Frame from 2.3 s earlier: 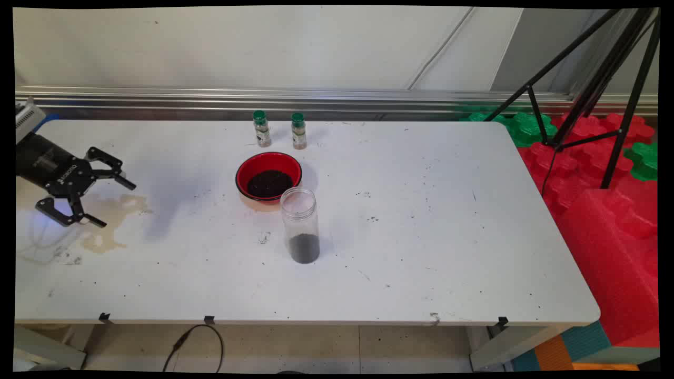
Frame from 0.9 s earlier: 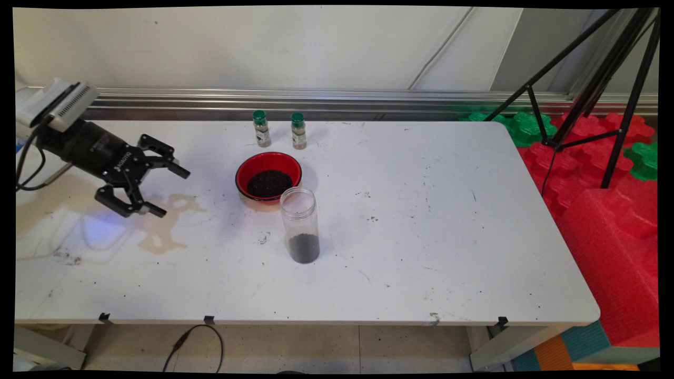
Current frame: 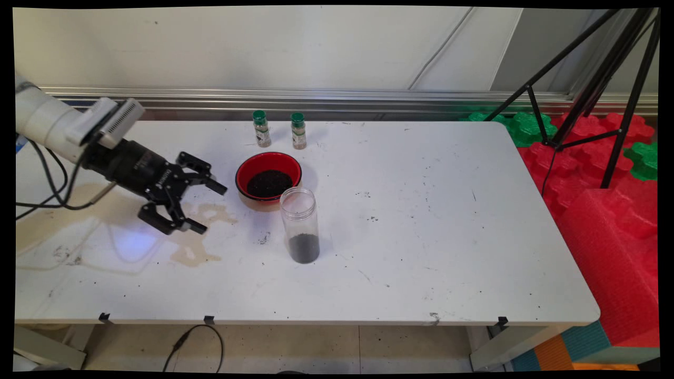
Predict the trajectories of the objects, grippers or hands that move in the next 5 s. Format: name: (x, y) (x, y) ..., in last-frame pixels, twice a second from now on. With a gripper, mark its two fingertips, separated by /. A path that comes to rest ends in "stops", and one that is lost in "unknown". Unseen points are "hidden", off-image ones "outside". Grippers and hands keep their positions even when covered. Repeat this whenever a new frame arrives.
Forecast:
clear plastic jar: (301, 226) (301, 226) (301, 226) (301, 226) (301, 226) (305, 226) (310, 226) (314, 226) (315, 221) (314, 210) (313, 199)
black two-finger gripper: (205, 231)/(225, 192) (238, 240)/(253, 201) (264, 245)/(277, 206) (286, 248)/(297, 209) (301, 249)/(307, 210) (310, 249)/(314, 210) (318, 248)/(320, 209) (322, 246)/(324, 210) (327, 237)/(329, 215) (327, 227)/(328, 205) (326, 216)/(328, 194)

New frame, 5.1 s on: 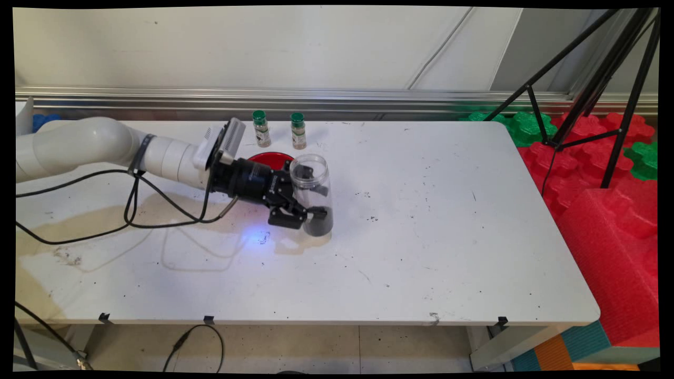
clear plastic jar: (313, 196) (313, 169) (310, 142) (306, 115) (295, 100) (286, 95) (279, 93) stops
black two-finger gripper: (325, 214)/(327, 192) (327, 188)/(327, 166) (326, 161)/(325, 139) (322, 134)/(319, 112) (310, 117)/(309, 96) (300, 110)/(298, 86) (291, 107)/(289, 81) stops

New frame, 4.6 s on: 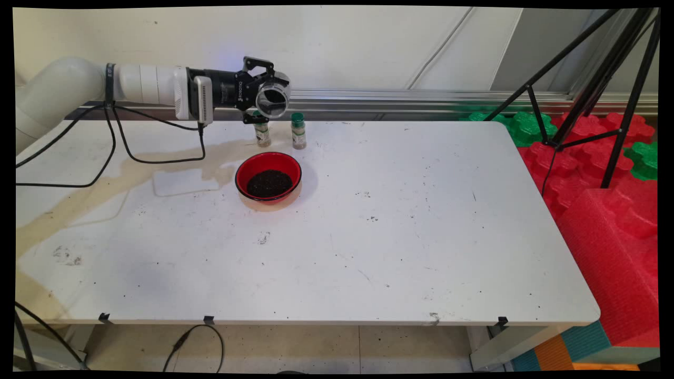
black two-finger gripper: (289, 102)/(289, 79) (289, 103)/(289, 82) (289, 105)/(290, 86) (289, 106)/(290, 90) (290, 108)/(291, 94) stops

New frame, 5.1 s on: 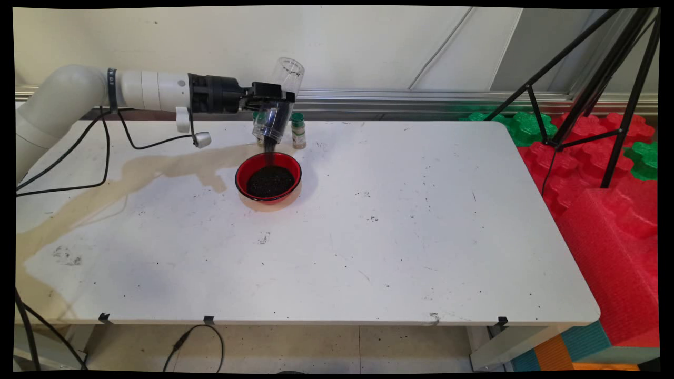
black two-finger gripper: (293, 102)/(295, 97) (293, 101)/(295, 97) (293, 100)/(295, 98) (291, 98)/(293, 98) (289, 97)/(291, 98) (287, 96)/(289, 99) (285, 94)/(287, 98) (284, 92)/(286, 99) (282, 91)/(285, 100) (281, 94)/(284, 103) (281, 98)/(283, 105)

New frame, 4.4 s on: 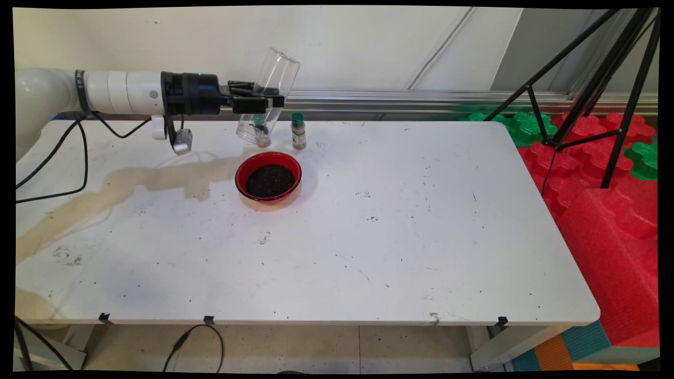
clear plastic jar: (269, 97) (268, 101) (267, 105) (266, 103) (264, 97) (263, 90) (259, 80) (255, 71) (251, 61) (250, 53) (253, 48)
black two-finger gripper: (281, 93)/(284, 102) (281, 97)/(283, 105) (280, 102)/(283, 107) (280, 103)/(282, 104) (279, 98)/(282, 96) (277, 93)/(281, 85) (273, 87)/(277, 71) (269, 80)/(274, 57) (268, 75)/(272, 45) (271, 71)/(272, 38) (274, 71)/(275, 38)

